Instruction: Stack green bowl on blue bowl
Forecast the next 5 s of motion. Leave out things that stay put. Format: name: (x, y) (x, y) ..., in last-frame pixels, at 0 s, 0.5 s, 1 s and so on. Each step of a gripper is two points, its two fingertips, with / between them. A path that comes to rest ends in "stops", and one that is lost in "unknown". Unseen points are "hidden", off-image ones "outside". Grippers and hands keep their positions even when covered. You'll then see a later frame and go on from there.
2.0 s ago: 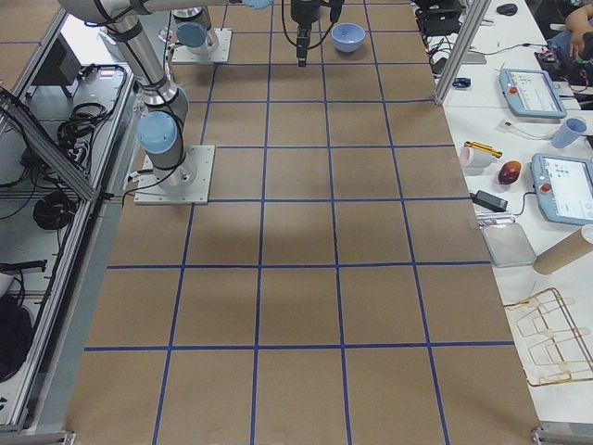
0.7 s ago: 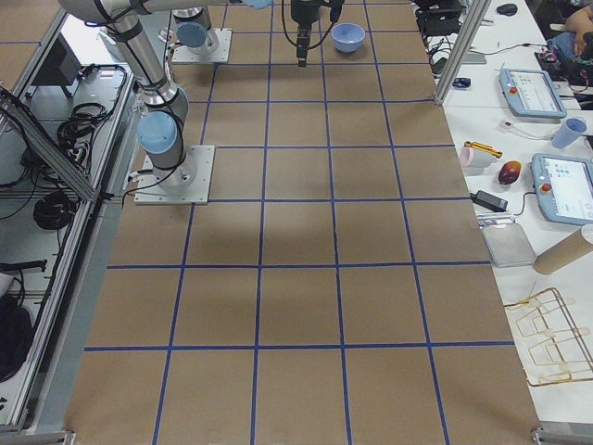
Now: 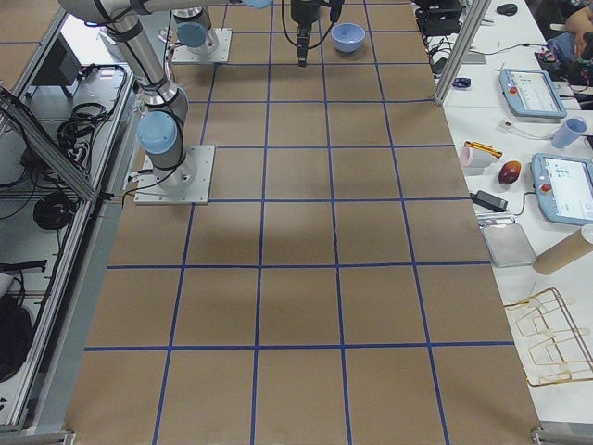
robot's left gripper: outside outside outside outside outside outside outside outside/(302, 3) (303, 0)/(301, 6) (302, 3)/(301, 7) (299, 7)/(299, 8)

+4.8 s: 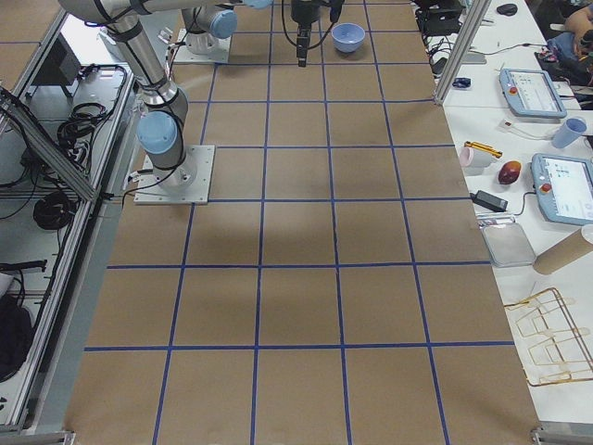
robot's left gripper: (301, 6)/(300, 7) (299, 7)/(299, 8) (300, 7)/(300, 7) (301, 5)/(300, 5) (302, 0)/(302, 1) (313, 0)/(313, 0) (329, 7)/(330, 7) (341, 14)/(342, 14) (348, 20)/(348, 21) (345, 22)/(346, 23) (343, 22)/(343, 23)

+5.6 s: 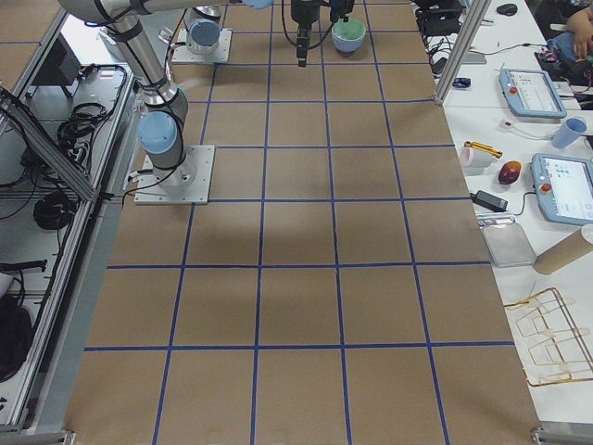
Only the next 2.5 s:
robot's left gripper: (339, 22)/(342, 24) (337, 10)/(343, 15) outside/(336, 4) outside outside outside

